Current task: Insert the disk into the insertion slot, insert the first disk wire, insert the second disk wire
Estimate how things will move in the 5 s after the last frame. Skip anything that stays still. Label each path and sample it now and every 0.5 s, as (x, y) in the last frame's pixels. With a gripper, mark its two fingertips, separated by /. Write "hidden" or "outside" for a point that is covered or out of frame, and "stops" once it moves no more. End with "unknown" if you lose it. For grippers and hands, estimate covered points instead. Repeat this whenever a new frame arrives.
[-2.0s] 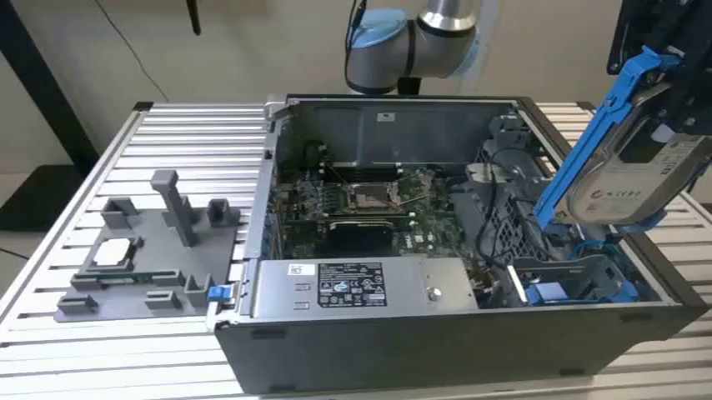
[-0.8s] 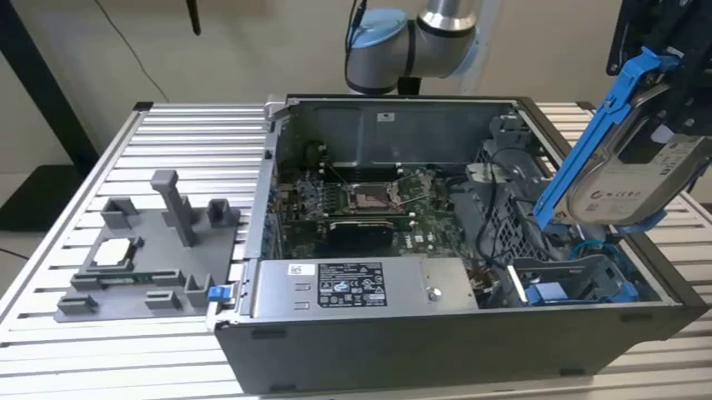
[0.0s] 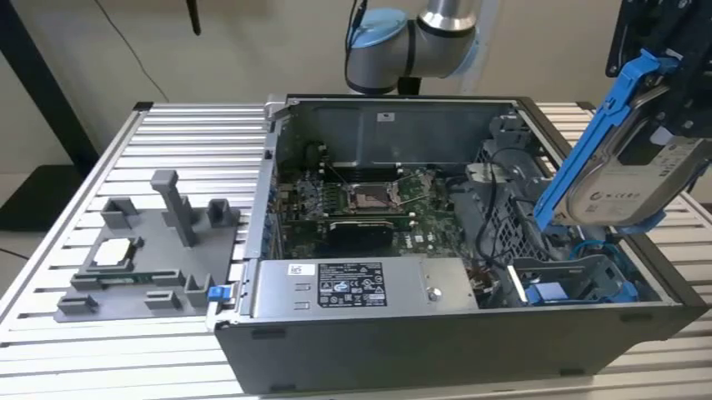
hard disk in blue caddy: (642, 152) (641, 158) (640, 167) (638, 177) (635, 183) (632, 190) (630, 194) (627, 198) (625, 202) (622, 204) (620, 207)
gripper: (622, 152)/(622, 152) (623, 158)/(623, 158) (624, 167)/(624, 167) (622, 175)/(622, 175) (619, 184)/(619, 184) (617, 187)/(617, 187) (614, 191)/(614, 191) (612, 194)/(612, 194) stops

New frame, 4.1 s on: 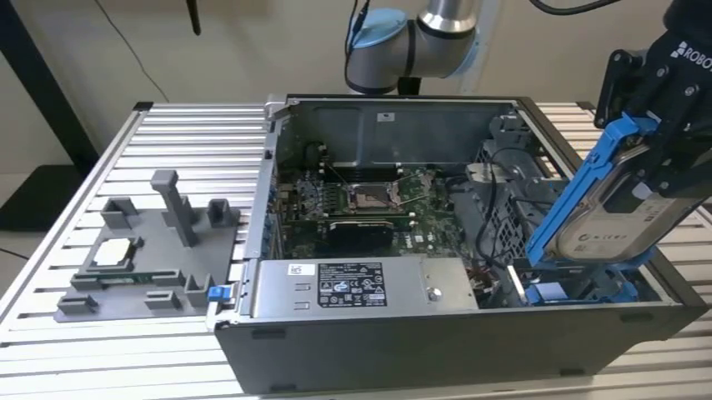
hard disk in blue caddy: (624, 202) (622, 205) (620, 207) (618, 210) (615, 212) (612, 216) (608, 219) (605, 223) (601, 225) (597, 228) (593, 232)
gripper: (609, 198)/(609, 198) (609, 198)/(609, 198) (609, 198)/(609, 198) (607, 202)/(607, 202) (602, 208)/(602, 208) (600, 212)/(600, 212) (598, 216)/(598, 216) (596, 218)/(596, 218) (590, 219)/(590, 219) (585, 222)/(585, 222) (583, 227)/(583, 227)

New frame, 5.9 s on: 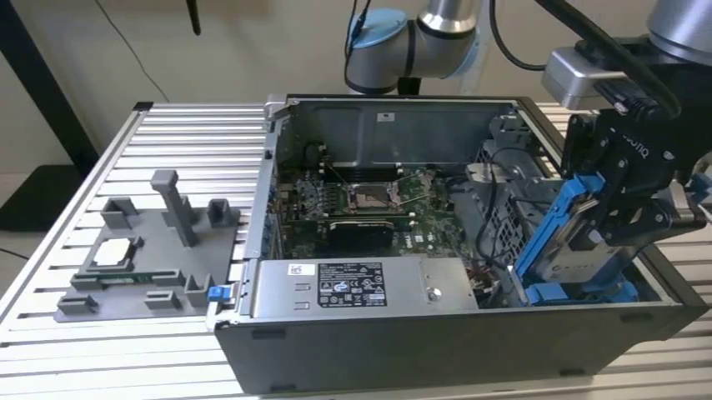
hard disk in blue caddy: (583, 241) (563, 268) (550, 287) (546, 294) (543, 300) stops
gripper: (575, 237)/(575, 237) (559, 197)/(606, 267) (561, 194)/(608, 264) (564, 184)/(612, 254) (563, 177)/(608, 247) (556, 174)/(598, 240) (557, 174)/(597, 239) (555, 175)/(594, 239) (566, 212)/(566, 212) stops

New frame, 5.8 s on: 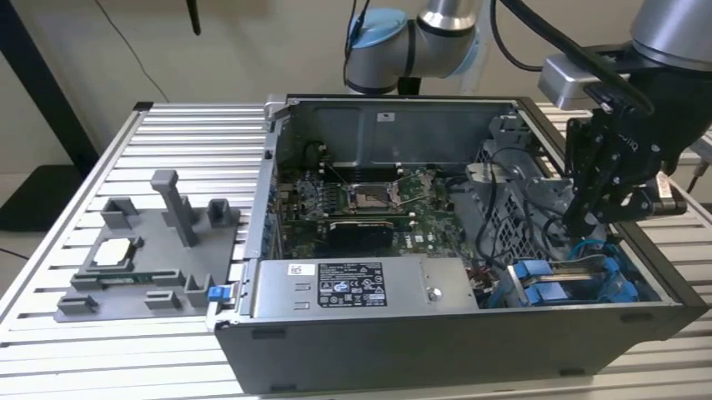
gripper: (575, 225)/(575, 225) (581, 230)/(581, 230) (586, 236)/(586, 236) (589, 243)/(589, 243) (587, 247)/(587, 247) (589, 249)/(589, 249) (587, 252)/(587, 252) stops

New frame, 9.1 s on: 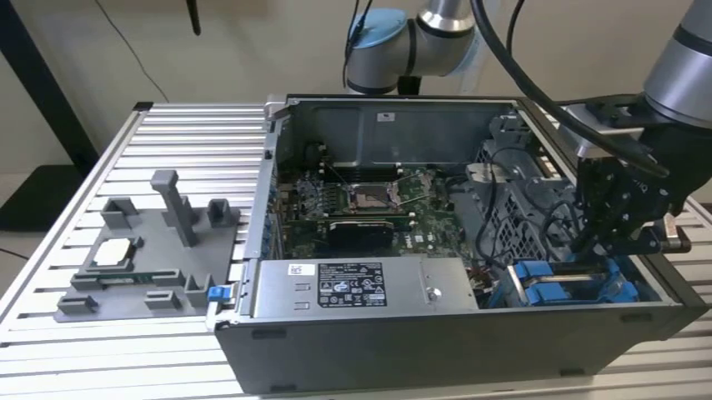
gripper: (585, 255)/(585, 255) (584, 255)/(584, 255) (584, 255)/(584, 255) (583, 258)/(583, 258) (581, 262)/(581, 262) (574, 216)/(616, 281) (580, 205)/(625, 270) (583, 195)/(624, 261) (590, 187)/(629, 253) (600, 188)/(640, 255) (604, 191)/(644, 260)

